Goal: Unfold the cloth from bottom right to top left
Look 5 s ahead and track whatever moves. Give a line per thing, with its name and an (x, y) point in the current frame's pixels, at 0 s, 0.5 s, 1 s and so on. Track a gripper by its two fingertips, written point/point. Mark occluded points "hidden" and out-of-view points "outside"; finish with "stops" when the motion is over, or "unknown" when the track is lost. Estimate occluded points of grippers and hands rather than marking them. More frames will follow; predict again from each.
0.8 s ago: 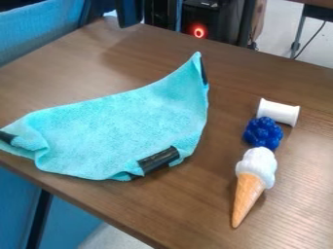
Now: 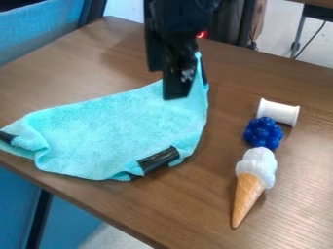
turquoise cloth with black taped corners: (122, 128) (122, 128) (122, 128) (122, 128) (122, 128) (121, 127) (121, 126) (118, 123) (109, 122) (90, 115) (76, 104)
black robot gripper: (175, 97)/(156, 69) (185, 130)/(172, 93) (172, 155)/(162, 115) (154, 175)/(146, 133) (140, 178)/(134, 140) (132, 164)/(127, 140) (128, 142)/(124, 136) (99, 109)/(95, 101) (57, 94)/(54, 86) (21, 74)/(18, 67) (2, 56)/(0, 49)

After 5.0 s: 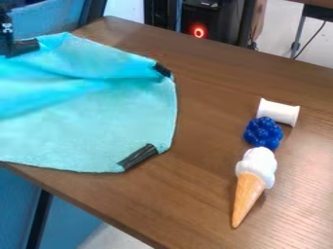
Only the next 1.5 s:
black robot gripper: (2, 56)/(0, 49) (1, 50)/(0, 44) (4, 37)/(0, 23) (15, 27)/(0, 8)

